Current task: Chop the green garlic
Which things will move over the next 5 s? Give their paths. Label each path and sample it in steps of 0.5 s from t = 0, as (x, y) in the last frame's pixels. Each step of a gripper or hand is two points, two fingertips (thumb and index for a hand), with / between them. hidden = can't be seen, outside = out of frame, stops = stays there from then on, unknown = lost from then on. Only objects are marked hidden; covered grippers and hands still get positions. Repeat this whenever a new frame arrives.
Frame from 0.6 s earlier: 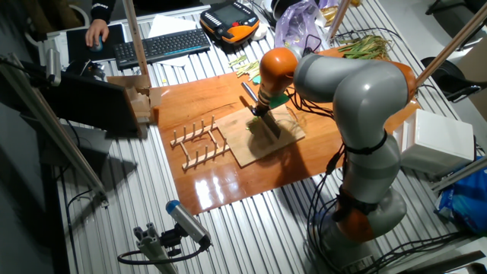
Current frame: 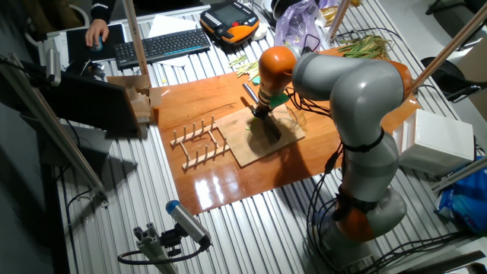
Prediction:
steel kitchen knife: (264, 116) (263, 116) (261, 115) (261, 114) (261, 113) (259, 113) (252, 108) (242, 110) (231, 114) (221, 118) (217, 121)
gripper: (261, 118)/(261, 118) (260, 117)/(261, 117) (260, 116)/(260, 116) (258, 116)/(258, 116) (259, 115)/(259, 114) (258, 114)/(258, 113) (250, 113)/(251, 113) (241, 112)/(242, 112) (231, 119)/(232, 119) (219, 123)/(220, 122) (217, 123)/(217, 123)

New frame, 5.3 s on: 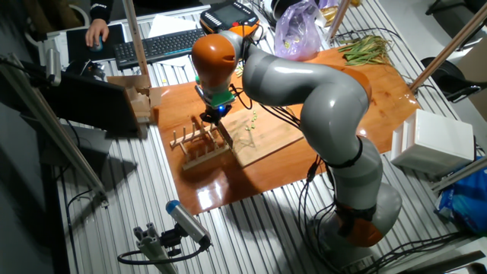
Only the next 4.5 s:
steel kitchen knife: (216, 121) (215, 123) (213, 126) (212, 129) (213, 131) (212, 131) (208, 130) (209, 129) (205, 128) (205, 128)
human hand: (104, 41)/(97, 45) (104, 41)/(97, 45) (104, 41)/(97, 45) (104, 41)/(97, 45) (104, 41)/(97, 45) (104, 41)/(97, 45) (104, 41)/(97, 45) (104, 41)/(97, 45) (104, 41)/(97, 45) (168, 29)/(164, 36)
gripper: (216, 123)/(217, 123) (214, 126)/(215, 126) (213, 131)/(214, 131) (212, 133)/(213, 133) (214, 135)/(215, 134) (213, 136)/(215, 135) (210, 134)/(217, 132) (222, 126)/(224, 125) (236, 116)/(236, 116) (242, 114)/(242, 114)

